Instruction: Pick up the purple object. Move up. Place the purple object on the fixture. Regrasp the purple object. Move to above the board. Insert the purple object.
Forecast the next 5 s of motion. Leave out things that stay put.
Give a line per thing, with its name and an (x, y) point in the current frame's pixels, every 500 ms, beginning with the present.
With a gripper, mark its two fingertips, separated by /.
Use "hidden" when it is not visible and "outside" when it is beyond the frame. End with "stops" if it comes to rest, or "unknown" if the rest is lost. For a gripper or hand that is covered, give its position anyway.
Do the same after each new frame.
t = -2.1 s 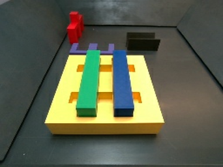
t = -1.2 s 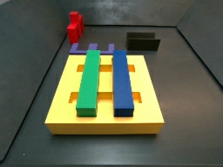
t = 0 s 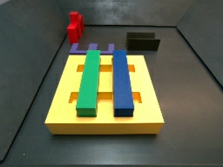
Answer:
purple three-pronged block: (92, 53) (92, 53) (92, 53) (92, 53) (92, 53) (92, 53) (91, 53) (90, 53) (90, 52) (90, 52) (91, 48)
robot gripper: outside (93, 6)/(118, 8) (89, 23)/(115, 24) (85, 41)/(111, 41) (81, 53)/(107, 53) (76, 57)/(103, 57) (76, 58)/(99, 58) (80, 58)/(96, 58) (82, 57)/(95, 57) (83, 57)/(96, 57) (83, 55)/(97, 55)

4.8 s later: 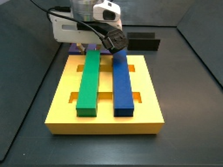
purple three-pronged block: (91, 52) (91, 42) (100, 34) (115, 24) (127, 19) (137, 20) (143, 28) (145, 33) (144, 35) stops
robot gripper: (83, 58)/(97, 58) (83, 50)/(96, 51) (94, 40)/(106, 41) (108, 27)/(121, 27) (121, 19)/(134, 19) (132, 17)/(144, 16) (140, 26)/(151, 25) (138, 30)/(156, 30) (134, 31)/(159, 30) (135, 27)/(160, 27) (135, 25)/(159, 27)

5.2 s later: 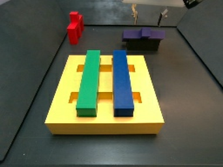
robot gripper: (135, 25)/(159, 27) (134, 25)/(158, 27) (133, 26)/(157, 27) (134, 30)/(157, 31) (134, 32)/(157, 33) (133, 33)/(157, 34) (138, 32)/(151, 32) (139, 31)/(150, 32) (139, 31)/(150, 31) (140, 29)/(151, 30) outside

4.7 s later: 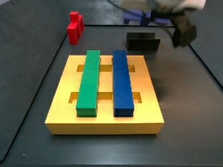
purple three-pronged block: (147, 17) hidden hidden hidden hidden (107, 0) (108, 35) (107, 52) (105, 63) (104, 69) (104, 75)
robot gripper: (143, 14)/(155, 15) outside outside outside outside outside (94, 31)/(122, 30) (94, 44)/(120, 42) (93, 56)/(118, 54) (93, 63)/(116, 62) (94, 69)/(116, 68)

